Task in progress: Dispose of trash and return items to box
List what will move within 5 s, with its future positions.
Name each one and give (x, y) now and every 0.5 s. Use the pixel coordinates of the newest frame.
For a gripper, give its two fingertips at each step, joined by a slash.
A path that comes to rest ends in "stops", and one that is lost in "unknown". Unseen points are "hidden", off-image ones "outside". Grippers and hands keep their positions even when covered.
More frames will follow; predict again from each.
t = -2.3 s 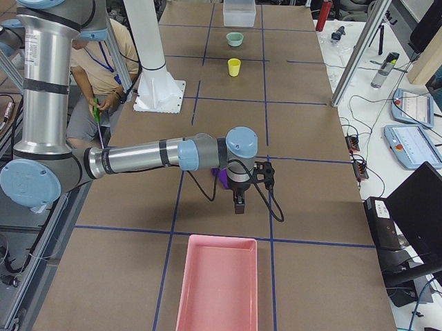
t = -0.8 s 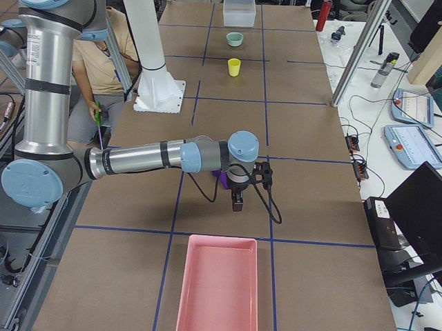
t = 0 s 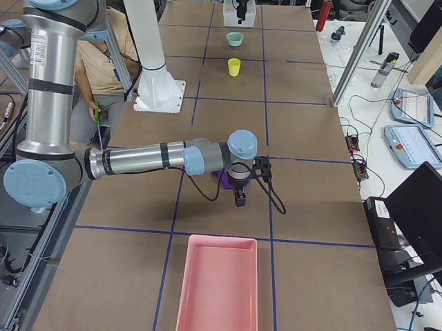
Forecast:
yellow cup: (234, 67) (234, 67) (234, 67) (234, 67) (234, 66) (234, 65) (238, 53) (247, 25) (248, 12) (248, 2) (245, 6)
robot's left gripper: (243, 22)/(239, 25) (236, 39)/(236, 43) (235, 52)/(235, 58) (234, 56)/(235, 63) (232, 62)/(233, 69) (232, 67)/(232, 70) (237, 58)/(237, 58) (248, 23)/(248, 23) (251, 2)/(251, 2) (247, 3)/(247, 3) (242, 11)/(242, 11)

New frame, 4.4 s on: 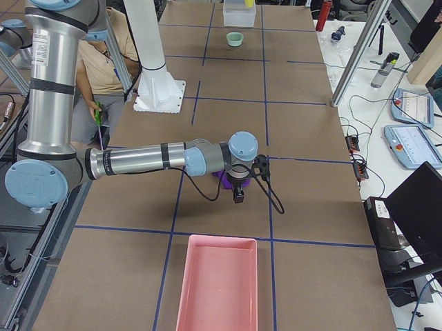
yellow cup: (249, 1) (245, 5) (242, 10) (240, 13) stops
purple cloth: (233, 173) (233, 173) (233, 173) (233, 173) (233, 173) (233, 173) (233, 173) (233, 173) (233, 173) (233, 171) (234, 192)
robot's left gripper: (248, 1)/(248, 2) (243, 9)/(243, 9) (241, 13)/(241, 14) (240, 16)/(239, 16) (241, 13)/(239, 16) outside/(244, 3) outside outside outside outside outside
robot's right gripper: (231, 178)/(236, 199) (231, 178)/(236, 199) (231, 178)/(235, 199) (231, 177)/(235, 198) (231, 177)/(235, 198) (229, 173)/(232, 194) (225, 163)/(228, 183) (224, 156)/(223, 173) (226, 160)/(223, 175) (228, 164)/(227, 167) (229, 164)/(229, 165)

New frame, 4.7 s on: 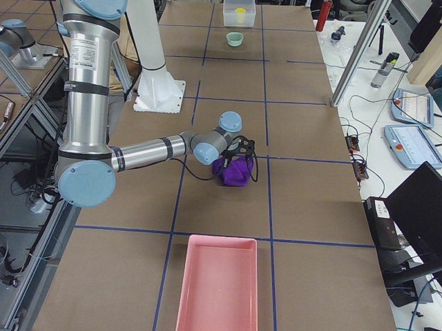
pale green bowl: (235, 39) (235, 39) (235, 39) (235, 39) (235, 39) (235, 39) (235, 39) (235, 39) (235, 39) (236, 31) (238, 22)
purple cloth: (233, 171) (235, 201) (237, 231) (238, 260) (232, 276) (228, 281) (225, 278) stops
robot's left gripper: outside outside (242, 10)/(240, 13) (241, 16)/(238, 18) (241, 16)/(238, 18) (239, 19)/(237, 21) (238, 24)/(236, 28) (234, 30)/(232, 35) (232, 36)/(230, 41) (232, 40)/(231, 42) (234, 36)/(233, 37)
robot's right gripper: (228, 164)/(228, 165) (230, 166)/(230, 167) (231, 194)/(230, 195) (233, 239)/(233, 241) (228, 270)/(228, 272) (227, 265)/(227, 268) (230, 256)/(232, 275) (240, 228)/(245, 254) (245, 198)/(249, 222) (242, 195)/(245, 220) (242, 195)/(245, 220)

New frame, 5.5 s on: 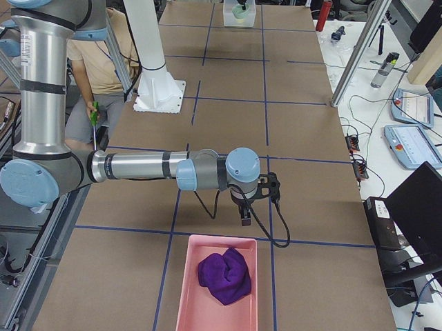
robot's left gripper: (243, 11)/(243, 11) outside outside outside/(241, 0) (237, 4)/(237, 4) (238, 3)/(237, 5) outside outside outside outside outside
robot's right gripper: (242, 195)/(245, 219) (242, 195)/(245, 219) (242, 195)/(245, 219) (241, 194)/(245, 218) (239, 194)/(242, 218) (238, 194)/(240, 218) (237, 192)/(240, 216) (237, 185)/(240, 209) (235, 186)/(239, 209) (235, 184)/(239, 207) (233, 192)/(237, 215)

